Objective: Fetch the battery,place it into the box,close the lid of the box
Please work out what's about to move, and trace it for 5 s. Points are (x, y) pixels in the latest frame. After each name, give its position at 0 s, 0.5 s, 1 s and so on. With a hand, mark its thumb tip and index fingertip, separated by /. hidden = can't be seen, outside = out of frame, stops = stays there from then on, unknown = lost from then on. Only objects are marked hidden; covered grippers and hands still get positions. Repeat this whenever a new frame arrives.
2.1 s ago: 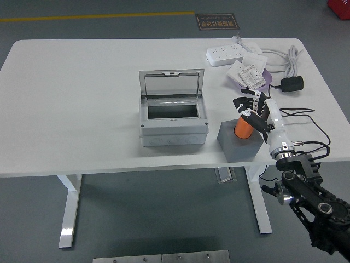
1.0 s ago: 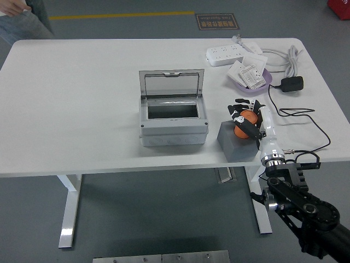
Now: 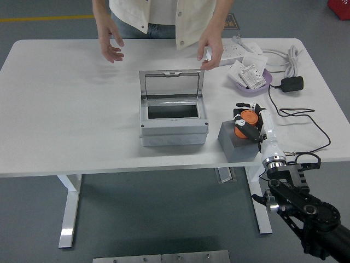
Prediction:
orange cylindrical battery: (246, 124) (248, 123) (250, 118) (246, 105) (222, 94) (189, 99) (179, 100) (188, 98) (180, 98) (178, 99) (180, 111)
black and white robot hand: (235, 116)/(236, 105) (238, 114)/(238, 102) (239, 110)/(238, 98) (233, 97)/(231, 86) (204, 91)/(200, 80) (170, 103)/(165, 94) (163, 105)/(158, 96) (171, 105)/(167, 95) (163, 103)/(159, 95) (161, 105)/(157, 97) (148, 108)/(155, 96)
human hand on the left: (122, 45)/(124, 55) (139, 78)/(134, 94) (150, 89)/(139, 106) (150, 91)/(139, 105) stops
human hand on the right: (199, 59)/(203, 68) (192, 83)/(207, 102) (191, 90)/(205, 100) stops

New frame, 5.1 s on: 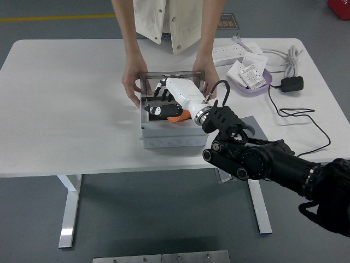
orange cylindrical battery: (180, 115) (175, 116) (172, 115) stops
transparent hinged box lid: (172, 85) (172, 85) (172, 85) (172, 85) (172, 85) (172, 85) (172, 88) (172, 94) (172, 104) (171, 108) (171, 108)
black and white robot hand: (145, 108)/(154, 96) (146, 95)/(158, 84) (148, 73)/(160, 63) (162, 60)/(175, 51) (159, 63)/(171, 48) (153, 80)/(164, 64) (148, 94)/(159, 76) (145, 109)/(154, 88) (144, 118)/(151, 97) (164, 121)/(172, 102) (181, 102)/(188, 84)
human hand on the left: (150, 93)/(139, 106) (150, 93)/(139, 106) (150, 94)/(139, 106) (150, 94)/(139, 106) (150, 94)/(139, 106) (150, 94)/(139, 106) (150, 93)/(139, 106) (150, 93)/(139, 106) (150, 93)/(139, 106) (123, 53)/(121, 69) outside
human hand on the right: (192, 91)/(205, 101) (192, 91)/(205, 101) (192, 91)/(205, 102) (192, 91)/(205, 102) (192, 91)/(205, 102) (192, 91)/(205, 102) (193, 91)/(205, 102) (194, 90)/(206, 101) (194, 90)/(207, 100) (171, 66)/(185, 77) outside

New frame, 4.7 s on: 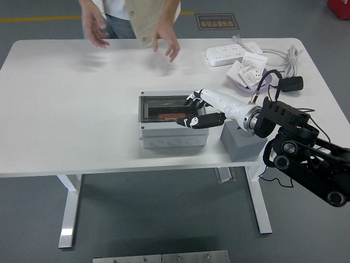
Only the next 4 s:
black and white robot hand: (177, 121)/(186, 103) (184, 89)/(189, 71) (206, 47)/(215, 19) (273, 0)/(293, 0) (282, 2)/(271, 2) (269, 25)/(255, 33) (275, 20)/(251, 28) (297, 14)/(256, 26) (306, 14)/(263, 27)

